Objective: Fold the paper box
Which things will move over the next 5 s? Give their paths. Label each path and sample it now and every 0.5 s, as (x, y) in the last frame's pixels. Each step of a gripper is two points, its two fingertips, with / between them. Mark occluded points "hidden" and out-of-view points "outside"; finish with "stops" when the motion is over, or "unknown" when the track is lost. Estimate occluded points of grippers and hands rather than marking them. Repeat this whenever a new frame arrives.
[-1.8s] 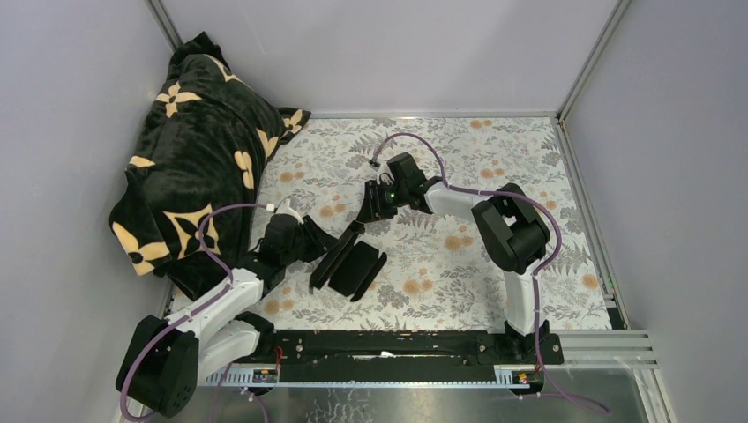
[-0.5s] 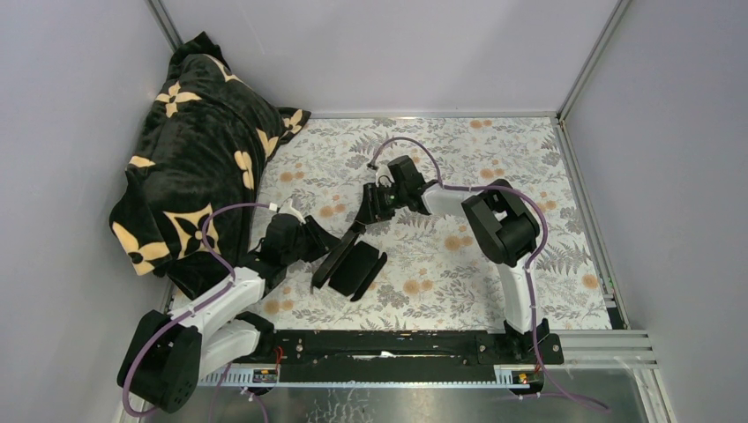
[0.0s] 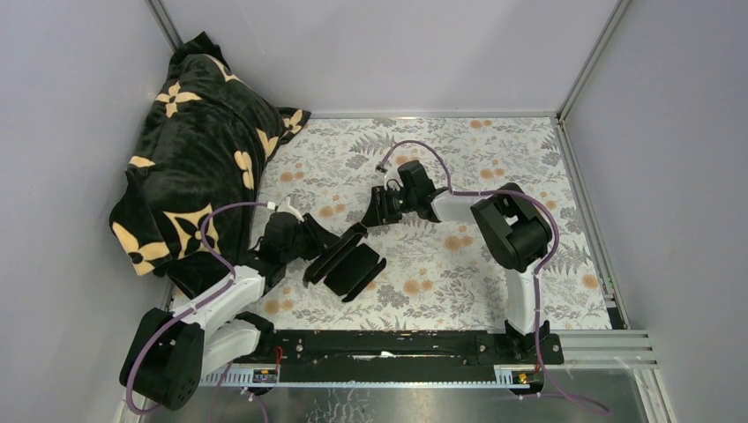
black paper box: (345, 263) (355, 275) (359, 275) (360, 275) (360, 275) (360, 275) (358, 274) (361, 269) stops
robot's left gripper: (333, 241)/(338, 238) (323, 252)/(328, 249) (319, 258)/(325, 255) (319, 247)/(324, 244) (320, 251)/(325, 248) (320, 253)/(325, 250) (320, 252)/(326, 249) (322, 251)/(327, 248) (326, 242)/(336, 237) (346, 252)/(346, 252) (348, 263)/(348, 263)
robot's right gripper: (360, 226)/(366, 225) (359, 243)/(365, 242) (363, 233)/(371, 229) (373, 234)/(383, 228) (367, 234)/(376, 228) (365, 234)/(370, 230) (369, 236)/(371, 235) (390, 223)/(392, 221) (387, 233)/(397, 227) (379, 234)/(387, 229) (382, 233)/(385, 231)

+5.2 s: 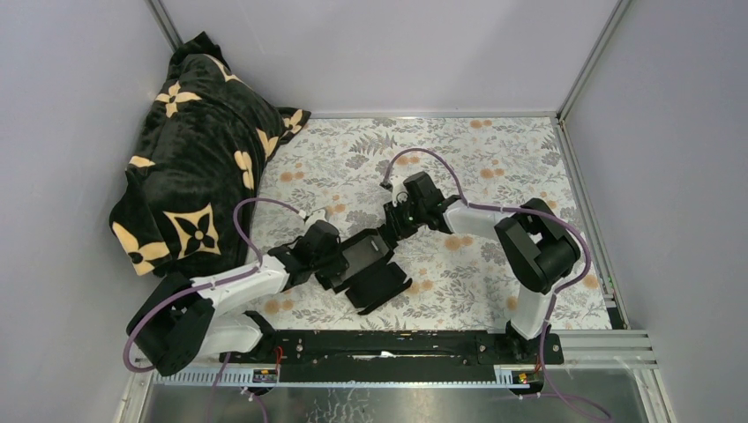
robot's left gripper: (347, 263)/(347, 263) (352, 259)/(352, 259) (353, 258)/(353, 258) (354, 257)/(354, 257) (354, 257)/(354, 257) (357, 257)/(357, 257) stops
robot's right gripper: (385, 237)/(388, 235) (391, 237)/(394, 235) (394, 237)/(402, 233) (398, 234)/(407, 231) (406, 231)/(415, 228) (397, 239)/(404, 236) (390, 245)/(396, 243) (387, 245)/(393, 244) (384, 243)/(390, 241) (380, 244)/(385, 242) (377, 247)/(384, 245)

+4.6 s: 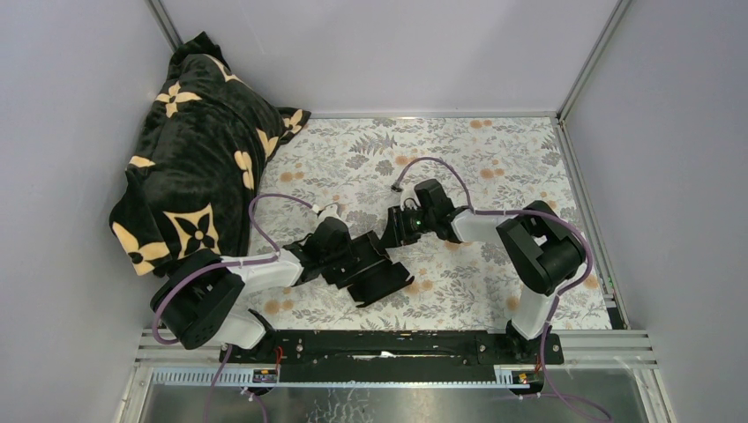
robot's left gripper: (361, 255)/(361, 255) (362, 255)/(362, 255) (363, 255)/(363, 255) (363, 255)/(363, 255) (365, 257)/(365, 257) (365, 253)/(365, 253) (363, 237)/(363, 237) (358, 235)/(358, 235) (362, 250)/(362, 250) (363, 261)/(363, 261) (373, 257)/(373, 257)
robot's right gripper: (379, 246)/(385, 244) (377, 247)/(385, 245) (376, 248)/(386, 244) (376, 248)/(386, 244) (384, 239)/(396, 234) (396, 260)/(408, 253) (405, 284)/(422, 279) (407, 286)/(426, 287) (409, 293)/(431, 301) (404, 294)/(424, 302) (401, 283)/(421, 292)

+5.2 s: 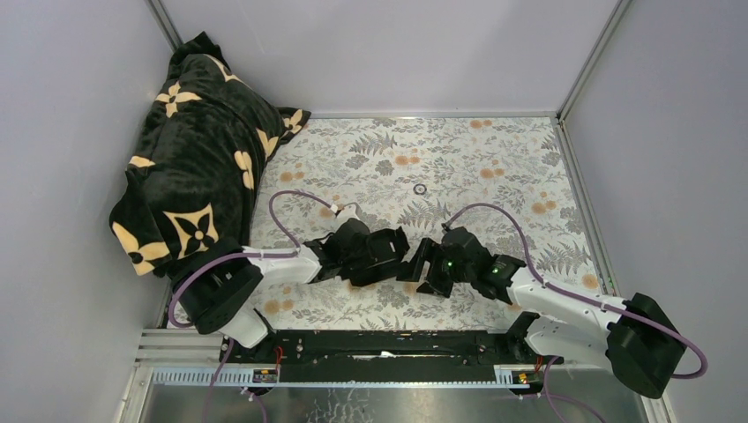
black paper box: (375, 257) (381, 260) (385, 262) (386, 258) (391, 248) (384, 256) (388, 268) stops
robot's right gripper: (398, 277)/(417, 288) (400, 272)/(418, 285) (395, 283)/(414, 298) (395, 278)/(403, 285) (415, 257)/(417, 259) (413, 256)/(417, 257) (418, 265)/(430, 266) (417, 271)/(431, 274) (413, 269)/(433, 277) (415, 284)/(433, 295) (415, 282)/(425, 291)

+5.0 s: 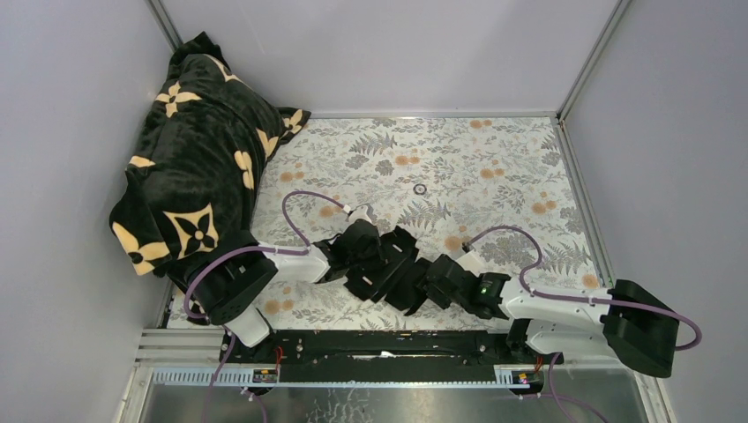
black paper box: (389, 271) (388, 269) (416, 254) (437, 253) (445, 259) (440, 254) stops
robot's left gripper: (391, 257)/(391, 257) (392, 258)/(392, 258) (386, 223)/(386, 223) (354, 225)/(354, 225) (371, 237)/(371, 237) (392, 238)/(392, 238) (400, 231)/(400, 231) (407, 229)/(407, 229) (409, 222)/(409, 222) (404, 215)/(404, 215) (406, 215)/(406, 215)
robot's right gripper: (414, 281)/(425, 291) (417, 273)/(417, 273) (427, 217)/(427, 217) (439, 234)/(439, 234) (439, 240)/(439, 240) stops

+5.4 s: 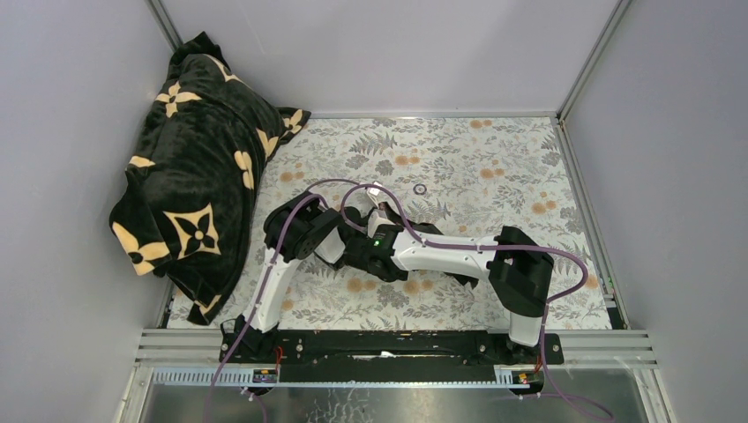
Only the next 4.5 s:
robot's left gripper: (416, 220)/(416, 220) (415, 227)/(415, 227) (419, 231)/(419, 231) (419, 232)/(419, 232) (416, 239)/(419, 240) (419, 236)/(422, 239) (424, 238)/(427, 241) (420, 236)/(423, 239) stops

